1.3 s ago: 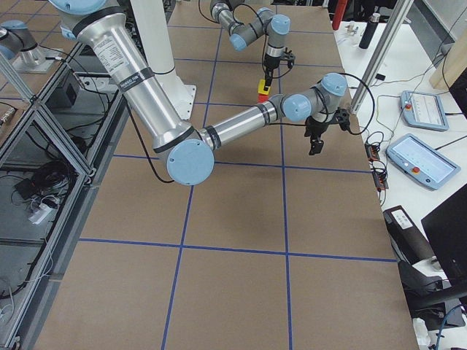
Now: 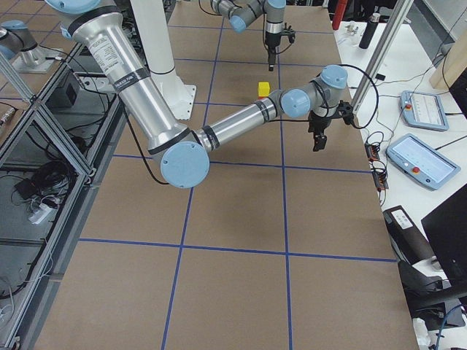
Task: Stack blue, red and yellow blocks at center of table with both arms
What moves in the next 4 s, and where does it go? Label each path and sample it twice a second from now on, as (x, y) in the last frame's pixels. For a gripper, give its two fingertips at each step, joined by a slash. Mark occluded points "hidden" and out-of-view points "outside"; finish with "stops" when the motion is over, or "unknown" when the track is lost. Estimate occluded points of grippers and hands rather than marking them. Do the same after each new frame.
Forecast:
robot's left gripper: (270, 62)/(271, 70) (274, 29)/(274, 37) outside/(276, 1) outside/(271, 3) outside/(273, 1) outside stops
robot's right gripper: (310, 133)/(315, 150) (311, 144)/(316, 161) (315, 162)/(318, 180) (310, 181)/(315, 204) (301, 195)/(303, 220) (303, 200)/(303, 225) (294, 204)/(293, 230) (274, 209)/(271, 234) (271, 209)/(268, 234)

